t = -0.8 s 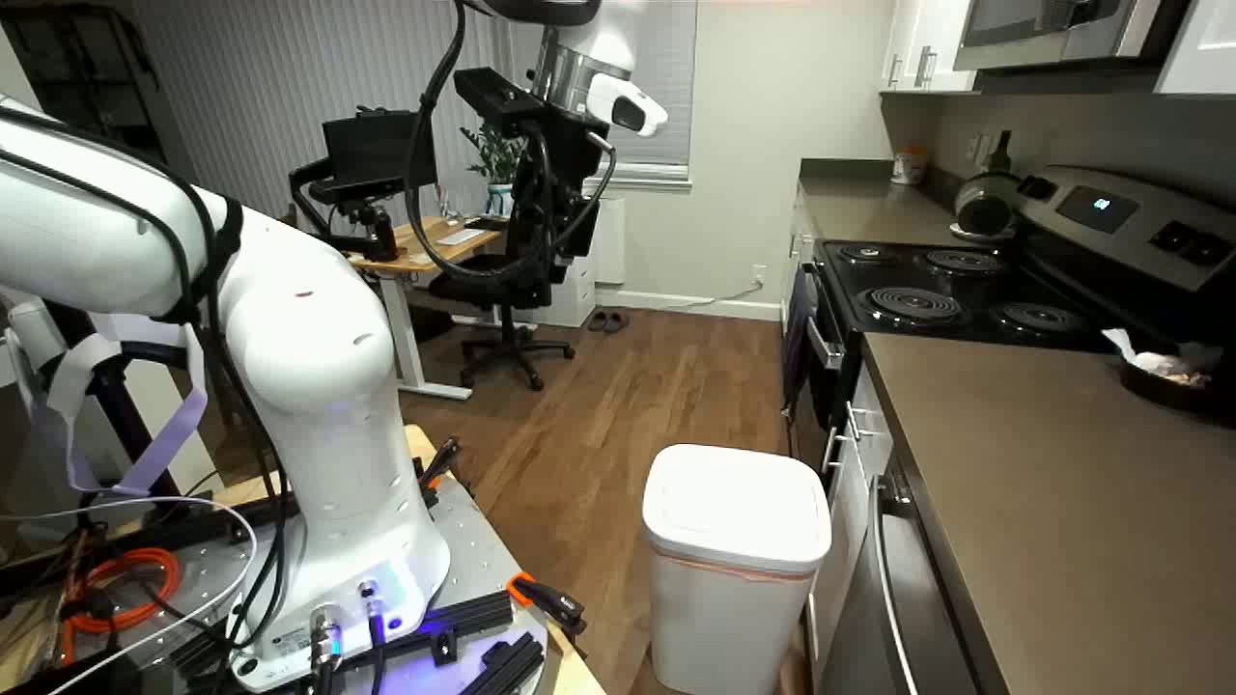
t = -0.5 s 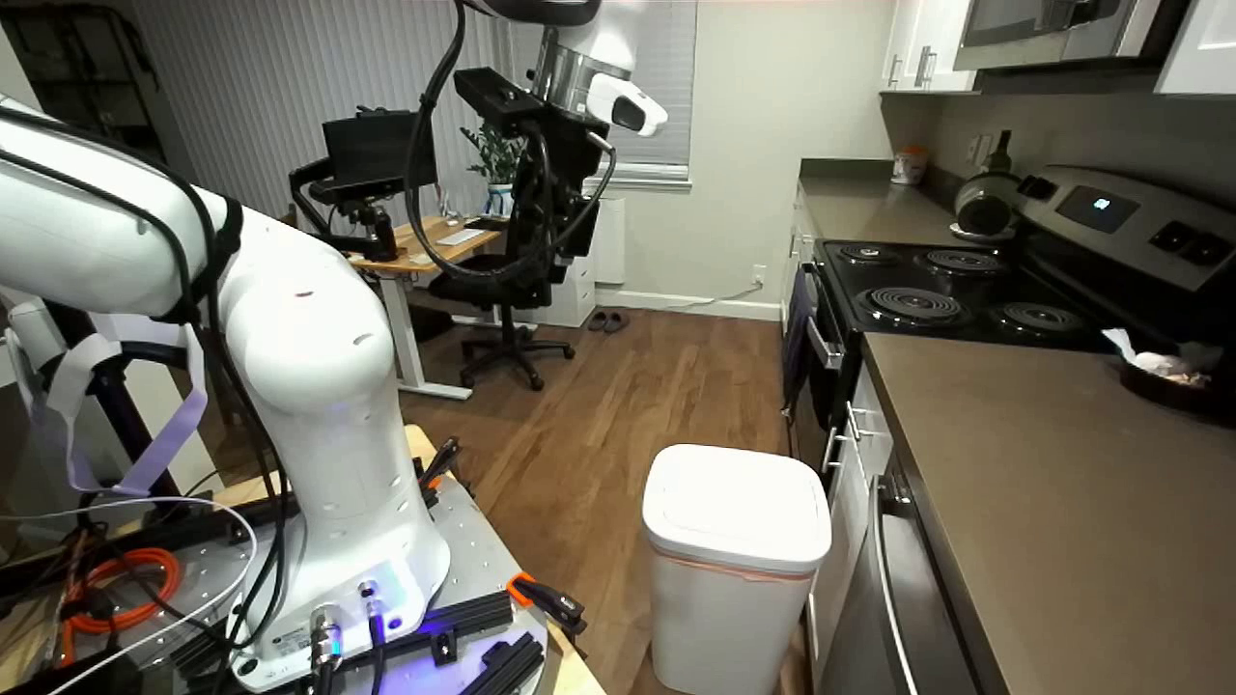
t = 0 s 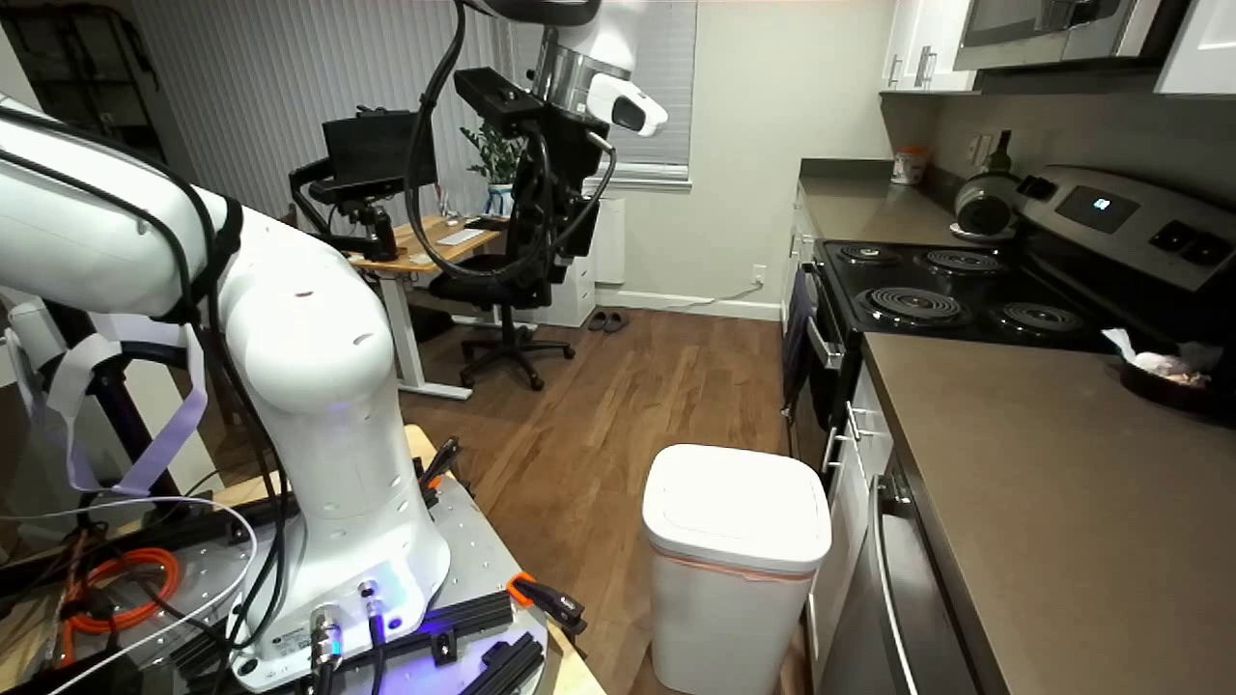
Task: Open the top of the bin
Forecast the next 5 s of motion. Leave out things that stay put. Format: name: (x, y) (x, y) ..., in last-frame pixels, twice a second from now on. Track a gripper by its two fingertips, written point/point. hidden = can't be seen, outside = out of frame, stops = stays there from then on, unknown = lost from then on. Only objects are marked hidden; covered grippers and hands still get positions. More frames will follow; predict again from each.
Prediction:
black robot gripper: (518, 265)/(556, 284) (550, 268)/(588, 298) (579, 286)/(622, 313) (609, 298)/(652, 319) (621, 307)/(663, 328) (642, 339)/(678, 354) (650, 359)/(674, 370) (659, 380)/(670, 386) (663, 401)/(668, 405) (662, 421)/(667, 425) (661, 436)/(665, 440)

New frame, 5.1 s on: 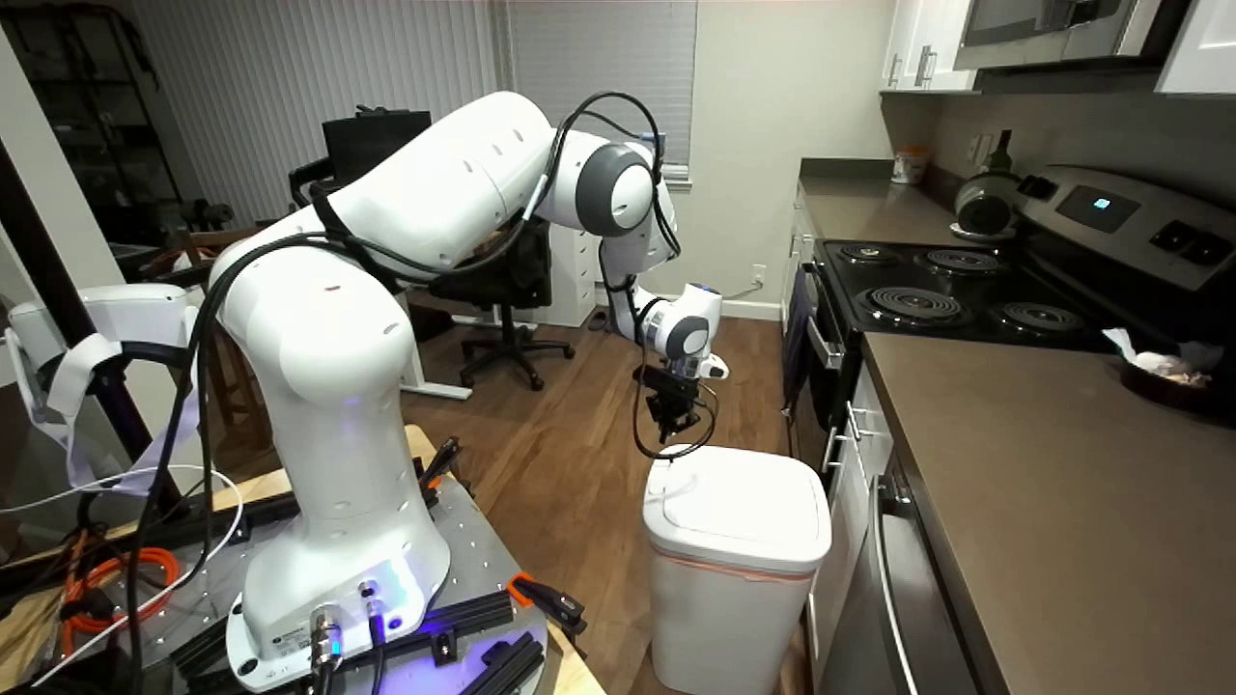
white bin lid: (736, 498) (736, 498) (736, 498) (738, 495) (743, 487) (749, 479) (787, 466) (813, 459) stops
black robot gripper: (661, 440)/(664, 444) (657, 457)/(661, 461) (655, 468)/(660, 472) (655, 472)/(661, 475) (662, 456)/(668, 459) (669, 440)/(675, 442) (659, 421)/(665, 423) (634, 399)/(640, 403) (622, 380)/(628, 384) (612, 368)/(627, 374) (599, 361)/(630, 371)

